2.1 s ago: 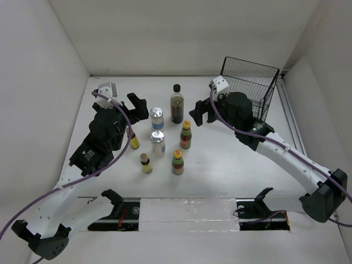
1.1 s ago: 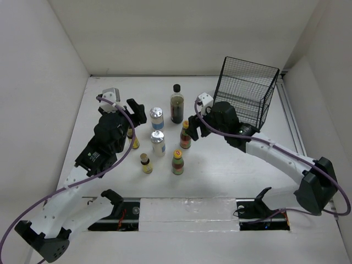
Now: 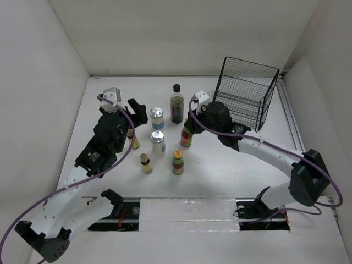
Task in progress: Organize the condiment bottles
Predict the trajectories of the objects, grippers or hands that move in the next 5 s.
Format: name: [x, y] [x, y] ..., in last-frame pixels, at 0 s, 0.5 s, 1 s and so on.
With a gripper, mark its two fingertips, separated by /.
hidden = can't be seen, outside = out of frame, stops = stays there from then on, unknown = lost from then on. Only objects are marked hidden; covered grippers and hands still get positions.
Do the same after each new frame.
yellow-capped red sauce bottle: [187, 134] [206, 89] [231, 55] [236, 60] [233, 71] [231, 82] stops
tall black-capped dark bottle: [177, 106] [177, 106] [177, 106] [177, 106] [177, 106] [177, 106] [177, 106] [177, 106] [176, 106] [176, 106] [182, 101]
robot's right gripper: [184, 123]/[190, 120] [210, 68]/[218, 66] [233, 36]/[241, 36] [236, 40]/[243, 41] [231, 62]/[238, 62] [231, 68]/[237, 68] [230, 64]/[243, 65] [214, 56]/[219, 54] [179, 96]/[188, 85] [168, 99]/[175, 89] [174, 90]/[178, 86]

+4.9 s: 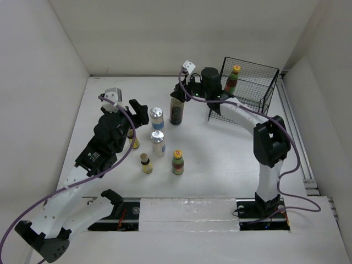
tall black-capped dark bottle: [177, 107] [214, 70] [255, 46] [258, 54] [255, 66] [249, 76] [246, 82] stops
robot's left gripper: [129, 108]/[145, 105] [129, 108]/[145, 105] [129, 108]/[146, 105] [130, 108]/[147, 106] [130, 108]/[147, 106] [131, 108]/[147, 106] [131, 108]/[147, 106] [131, 108]/[147, 106] [129, 108]/[148, 105] [130, 108]/[149, 105] [118, 111]/[137, 105]
robot's right gripper: [171, 93]/[174, 89] [226, 39]/[233, 36] [264, 24]/[272, 24] [266, 30]/[274, 30] [260, 43]/[267, 44] [251, 57]/[257, 57] [248, 63]/[254, 63] [245, 54]/[261, 54] [187, 122]/[196, 114] [179, 161]/[186, 144] [171, 160]/[176, 147]

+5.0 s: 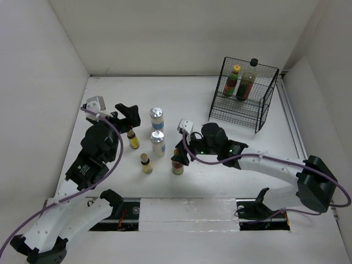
yellow-capped red sauce bottle: [178, 163] [189, 141] [250, 62] [271, 69] [272, 67] [265, 79] [260, 90] hidden [260, 90] stops
robot's left gripper: [116, 111]/[135, 105] [103, 113]/[121, 104] [104, 113]/[123, 104] [105, 112]/[124, 104] [108, 112]/[127, 103] [110, 111]/[129, 104] stops
robot's right gripper: [171, 158]/[175, 147] [175, 134]/[180, 128] [254, 43]/[263, 43] [274, 48]/[283, 49] [276, 44]/[284, 45] [270, 57]/[277, 58] [262, 73]/[271, 75] [251, 53]/[255, 53] [167, 133]/[176, 119] [157, 152]/[161, 136] [149, 141]/[154, 129]

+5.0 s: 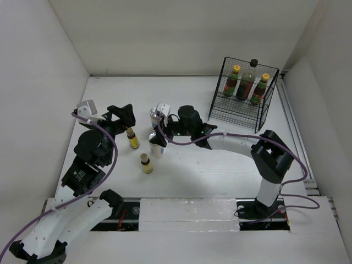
silver-lidded white shaker: [156, 145] [156, 145] [176, 119] [226, 84] [233, 79] [231, 88] [229, 93] hidden [229, 94] stops
silver-lidded blue-label shaker: [157, 120] [157, 120] [157, 120] [157, 120] [157, 120] [157, 120] [157, 120] [157, 120] [157, 120] [160, 122] [185, 110]
robot's right gripper: [149, 141]/[154, 129] [149, 146]/[154, 133] [169, 119]/[178, 109] [222, 78]/[235, 76] [229, 70]/[242, 68] [224, 81]/[235, 80] [220, 86]/[235, 86] [199, 81]/[206, 78] [156, 126]/[164, 114] [148, 121]/[156, 110] [170, 115]/[178, 107]

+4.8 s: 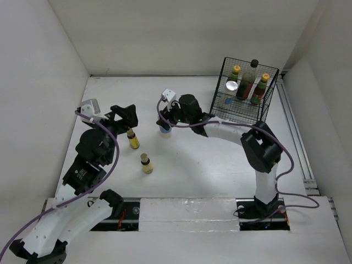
silver-lidded blue-label shaker: [165, 125] [220, 85] [224, 95] [225, 101] [225, 102] hidden [225, 102] stops
small yellow-label bottle: [133, 139] [133, 139] [133, 139] [133, 139] [133, 139] [133, 139] [133, 139] [133, 139] [148, 117] [220, 83] [253, 84]
robot's left gripper: [114, 111]/[134, 105] [115, 111]/[135, 105] [116, 111]/[135, 105] [117, 111]/[136, 105] [118, 111]/[137, 105] [112, 111]/[131, 104] [104, 112]/[123, 104] [102, 113]/[121, 104] [104, 112]/[123, 104] [108, 112]/[127, 104] [111, 111]/[130, 104]
robot's right gripper: [157, 122]/[163, 113] [213, 80]/[225, 76] [221, 86]/[233, 83] [220, 98]/[231, 96] [217, 96]/[233, 93] [176, 101]/[182, 95] [135, 137]/[139, 122] [126, 137]/[129, 127] [137, 120]/[139, 116] [230, 64]/[237, 62] [258, 75]/[264, 76]

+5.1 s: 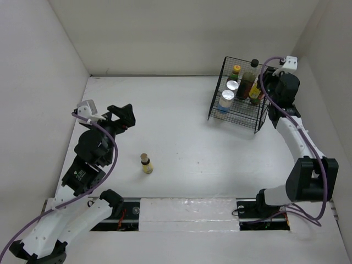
small yellow-label bottle: [257, 87] [255, 89] [248, 98] [245, 102] stops
small yellow-label bottle: [146, 164] [146, 164] [146, 164] [146, 164] [146, 164] [146, 164] [150, 160] [182, 131] [242, 99] [248, 108] [246, 112]
robot's left gripper: [111, 111]/[130, 104] [112, 111]/[132, 104] [114, 111]/[133, 104] [114, 111]/[133, 104] [113, 111]/[132, 104] [111, 111]/[130, 104] [111, 111]/[130, 104] [112, 111]/[131, 104] [115, 111]/[135, 105] [117, 111]/[137, 105] [119, 111]/[140, 105]
robot's right gripper: [260, 75]/[266, 76] [260, 75]/[266, 76] [249, 89]/[255, 90] [244, 87]/[258, 90] [195, 100]/[201, 96] [153, 162]/[156, 146] [138, 163]/[139, 155] [172, 119]/[176, 114] [250, 90]/[257, 91] [254, 94]/[260, 95] [244, 100]/[251, 101]

